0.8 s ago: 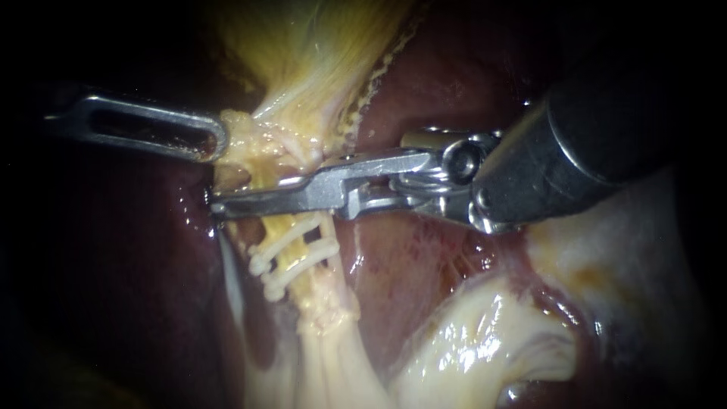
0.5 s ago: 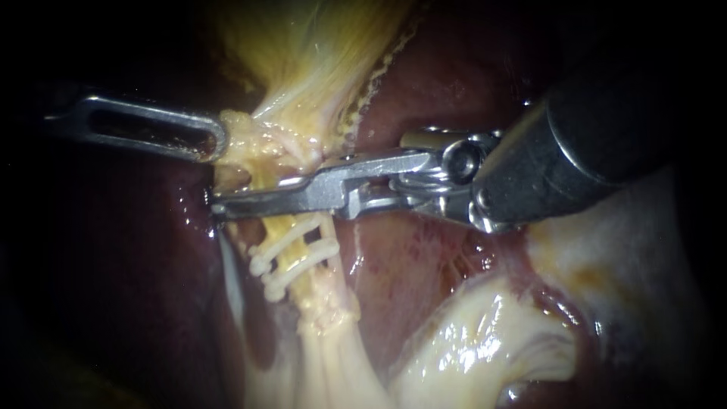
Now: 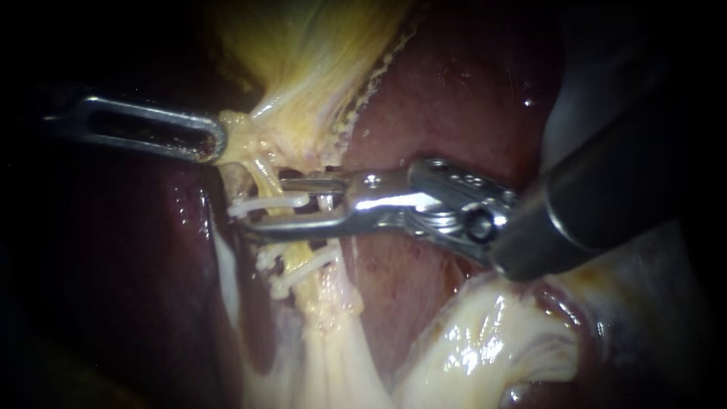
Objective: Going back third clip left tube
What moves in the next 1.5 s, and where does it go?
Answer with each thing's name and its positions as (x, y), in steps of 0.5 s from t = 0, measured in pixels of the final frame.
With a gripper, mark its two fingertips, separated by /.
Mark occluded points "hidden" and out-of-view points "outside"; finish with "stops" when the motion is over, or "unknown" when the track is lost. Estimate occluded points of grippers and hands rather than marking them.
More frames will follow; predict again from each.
right gripper: (282, 182)/(247, 231) (351, 201)/(349, 282) (409, 204)/(416, 287) (432, 187)/(433, 273)

